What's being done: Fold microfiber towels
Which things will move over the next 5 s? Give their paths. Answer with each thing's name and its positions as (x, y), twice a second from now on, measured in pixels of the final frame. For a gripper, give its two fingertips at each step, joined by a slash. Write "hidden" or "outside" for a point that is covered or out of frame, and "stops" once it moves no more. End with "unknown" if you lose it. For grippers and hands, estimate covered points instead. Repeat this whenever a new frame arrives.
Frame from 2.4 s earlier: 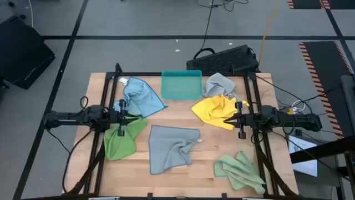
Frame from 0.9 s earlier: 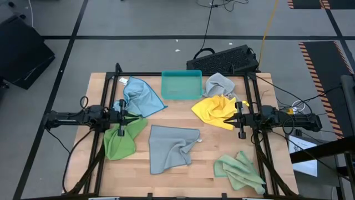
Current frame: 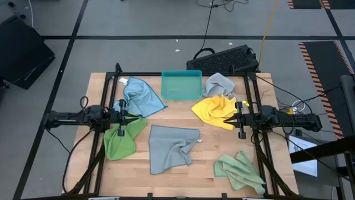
robot's left gripper: (140, 118)/(140, 119) (140, 118)/(140, 119) (140, 118)/(140, 119) (140, 118)/(140, 119) (140, 118)/(139, 119) (140, 117)/(139, 119) (139, 117)/(139, 119) (140, 118)/(140, 119) (139, 117)/(139, 118) (127, 111)/(127, 113) (132, 110)/(131, 111)
robot's right gripper: (222, 123)/(222, 123) (222, 123)/(222, 123) (222, 123)/(222, 123) (222, 123)/(222, 123) (223, 122)/(223, 122) (224, 118)/(224, 117) (224, 108)/(224, 108) (215, 104)/(215, 104) (207, 109)/(207, 109) (206, 110)/(206, 110) (205, 114)/(205, 114)

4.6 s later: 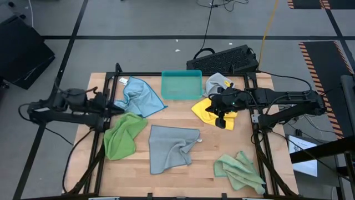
gray microfiber towel: (171, 147) (171, 147) (171, 147) (171, 147) (171, 147) (171, 147) (172, 147) (175, 146) (177, 145) (177, 140) (176, 138)
robot's left gripper: (126, 111)/(126, 112) (135, 111)/(134, 112) (148, 120)/(148, 121) (165, 135)/(164, 140) (180, 142)/(179, 149) (183, 145)/(182, 152) (181, 148)/(181, 154) (184, 151)/(184, 158) (175, 162)/(175, 169) (168, 142)/(169, 149) (172, 158)/(173, 165)
robot's right gripper: (206, 110)/(206, 110) (204, 118)/(204, 118) (204, 133)/(204, 131) (201, 135)/(202, 129) (198, 136)/(199, 129) (197, 135)/(198, 130) (201, 133)/(201, 133) (201, 137)/(201, 137) (201, 143)/(201, 142) stops

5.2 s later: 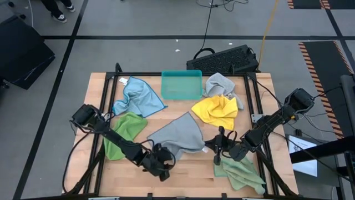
robot's left gripper: (172, 160)/(174, 166) (169, 163)/(171, 168) (169, 160)/(173, 165) (173, 161)/(176, 165) (173, 162)/(175, 166) (174, 159)/(177, 162) (172, 158)/(176, 163) (174, 153)/(178, 158) (178, 163)/(179, 171) (176, 156)/(178, 164) (174, 154)/(175, 162)

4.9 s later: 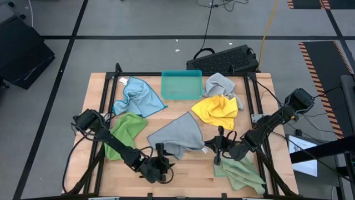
robot's left gripper: (174, 155)/(175, 163) (177, 152)/(178, 160) (178, 154)/(178, 155) (177, 156)/(177, 156) (176, 151)/(177, 157) (178, 154)/(179, 160) (172, 160)/(173, 165) (173, 166)/(176, 174) (171, 163)/(177, 168) (174, 164)/(179, 169) (175, 164)/(180, 169)

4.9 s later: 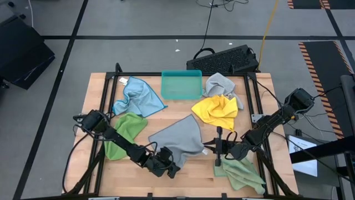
gray microfiber towel: (177, 141) (177, 141) (177, 141) (177, 142) (177, 142) (177, 142) (178, 142) (178, 142) (178, 142) (178, 143) (178, 148)
robot's left gripper: (175, 164)/(180, 169) (177, 162)/(180, 165) (176, 165)/(178, 167) (174, 166)/(178, 170) (176, 169)/(178, 171) (177, 170)/(178, 172) (178, 168)/(181, 172) (177, 168)/(180, 172) (178, 168)/(179, 170) (178, 170)/(178, 170) (164, 164)/(164, 164)

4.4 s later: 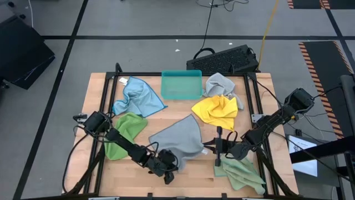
gray microfiber towel: (177, 142) (178, 147) (178, 152) (179, 157) (178, 141) (169, 151) (177, 127) stops
robot's left gripper: (178, 169)/(178, 169) (168, 166)/(168, 166) (154, 168)/(154, 168) (152, 138)/(152, 138) (157, 158)/(157, 158) (148, 121)/(148, 121) (150, 115)/(150, 115) (154, 127)/(154, 127) (156, 131)/(156, 131) stops
robot's right gripper: (201, 145)/(201, 145) (201, 146)/(201, 146) (199, 154)/(199, 154) (198, 140)/(198, 140) (194, 146)/(194, 146) (194, 122)/(194, 122) (192, 107)/(192, 107) (196, 111)/(196, 111) (198, 117)/(198, 117) stops

